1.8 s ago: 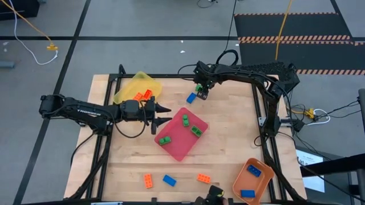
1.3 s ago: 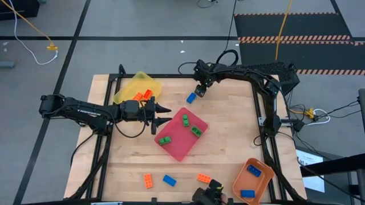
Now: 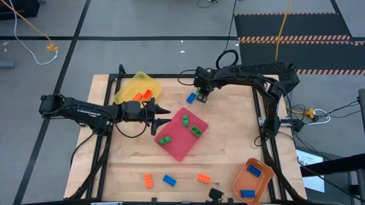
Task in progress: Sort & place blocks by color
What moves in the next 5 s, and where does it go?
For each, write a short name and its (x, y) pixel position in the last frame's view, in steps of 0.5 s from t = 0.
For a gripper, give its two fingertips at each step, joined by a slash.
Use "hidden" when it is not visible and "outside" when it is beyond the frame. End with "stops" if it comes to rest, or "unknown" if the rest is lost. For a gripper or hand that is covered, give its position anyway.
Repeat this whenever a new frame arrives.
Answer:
green block: (200, 91) (192, 105) (184, 129) stops
robot's right gripper: (201, 91)/(202, 89) (193, 106)/(193, 103) (185, 129)/(185, 125) (183, 128)/(183, 119) (183, 116)/(185, 107) (184, 99)/(186, 89) (189, 97)/(189, 88) (192, 105)/(191, 96) (191, 102)/(191, 94) (187, 99)/(188, 94) (195, 104)/(196, 99)

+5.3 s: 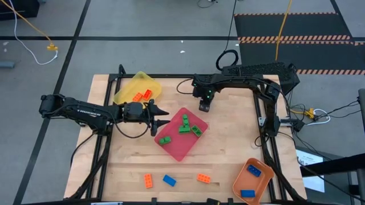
blue block: hidden hidden (208, 103) (209, 104) (216, 107) hidden hidden hidden (247, 175) (244, 185) (244, 185)
robot's left gripper: (169, 114)/(170, 121) (169, 115)/(170, 122) (169, 115)/(170, 122) (169, 115)/(170, 122) (169, 115)/(170, 122) (171, 112)/(172, 119) (173, 118)/(171, 126) (174, 125)/(172, 134) (168, 138)/(166, 147) (163, 150)/(162, 159) (153, 167)/(149, 175)
robot's right gripper: (202, 105)/(203, 100) (208, 102)/(206, 96) (207, 104)/(205, 96) (209, 106)/(209, 102) (215, 107)/(216, 104) (226, 128)/(227, 124) (244, 154)/(245, 150) (252, 167)/(253, 163) (251, 173)/(255, 161) (249, 165)/(252, 153) (245, 165)/(248, 152)

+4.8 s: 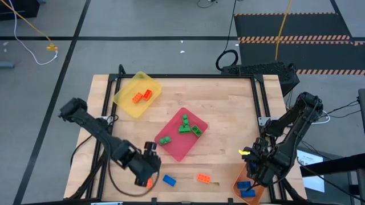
orange block: (148, 181) hidden hidden hidden hidden hidden hidden hidden (136, 85) (136, 88) (135, 92)
robot's left gripper: (159, 161)/(156, 170) (150, 172)/(144, 180) (151, 171)/(143, 182) (152, 173)/(143, 181) (153, 177)/(148, 183) (158, 176)/(156, 181) (151, 128)/(152, 134) (146, 93)/(150, 97) (135, 82)/(138, 85) (134, 82)/(143, 88) (145, 96)/(151, 105)
robot's right gripper: (247, 163)/(250, 151) (243, 167)/(246, 155) (241, 169)/(244, 157) (241, 169)/(243, 157) (241, 170)/(243, 157) (234, 163)/(237, 151) (214, 146)/(218, 133) (209, 135)/(214, 123) (209, 130)/(215, 119) (209, 128)/(214, 116) (210, 127)/(215, 116)

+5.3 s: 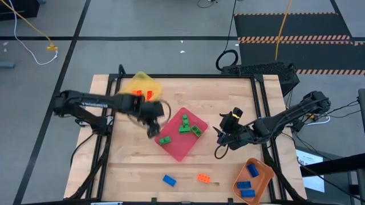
blue block: (169, 181) (169, 181) (169, 181) (169, 181) (171, 179) (178, 170) (182, 157) (185, 150) stops
robot's left gripper: (156, 118)/(159, 127) (168, 156)/(166, 165) (171, 169)/(167, 178) (172, 172)/(166, 184) (170, 173)/(167, 181) (178, 165)/(176, 171) (183, 148)/(184, 153) stops
robot's right gripper: (213, 125)/(219, 114) (215, 126)/(221, 115) (214, 128)/(219, 117) (214, 129)/(219, 118) (214, 129)/(219, 118) (208, 140)/(210, 127) (194, 152)/(193, 141) (192, 157)/(190, 146) (187, 155)/(185, 144) (187, 153)/(185, 147) (187, 151)/(186, 148)

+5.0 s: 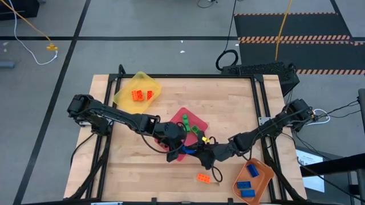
blue block: (188, 150) (197, 151) (222, 160) (247, 170) (252, 173) (251, 176) (251, 178) stops
robot's left gripper: (185, 148)/(185, 154) (181, 145)/(181, 152) (182, 138)/(181, 149) (186, 140)/(185, 152) (187, 143)/(186, 155) (191, 142)/(191, 155) (190, 146)/(190, 159) (191, 145)/(191, 158) (195, 146)/(194, 159) (184, 138)/(184, 151) (176, 135)/(176, 147)
robot's right gripper: (187, 151)/(186, 148) (196, 153)/(195, 150) (224, 165)/(222, 161) (252, 175)/(251, 171) (258, 179)/(257, 175) (258, 183)/(259, 174) (246, 191)/(244, 181) (222, 185)/(219, 175) (214, 182)/(211, 172) (209, 182)/(208, 172) (203, 181)/(204, 172)

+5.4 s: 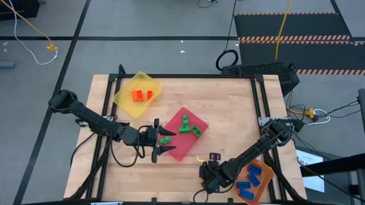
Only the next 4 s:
orange block: hidden (199, 169) (190, 159) (180, 152) (175, 150) (172, 149) (171, 149) stops
robot's left gripper: (176, 135)/(176, 147) (176, 135)/(176, 147) (173, 137)/(174, 148) (174, 142)/(173, 150) (174, 142)/(173, 150) (174, 142)/(172, 151) (173, 146)/(172, 148) (172, 144)/(172, 147) (170, 146)/(170, 149)
robot's right gripper: (208, 174)/(208, 167) (203, 174)/(203, 169) (195, 155)/(195, 149) (184, 154)/(183, 148) (179, 152)/(178, 147) (175, 150)/(175, 144) (175, 151)/(174, 145) (174, 151)/(173, 144) (175, 148)/(173, 141)

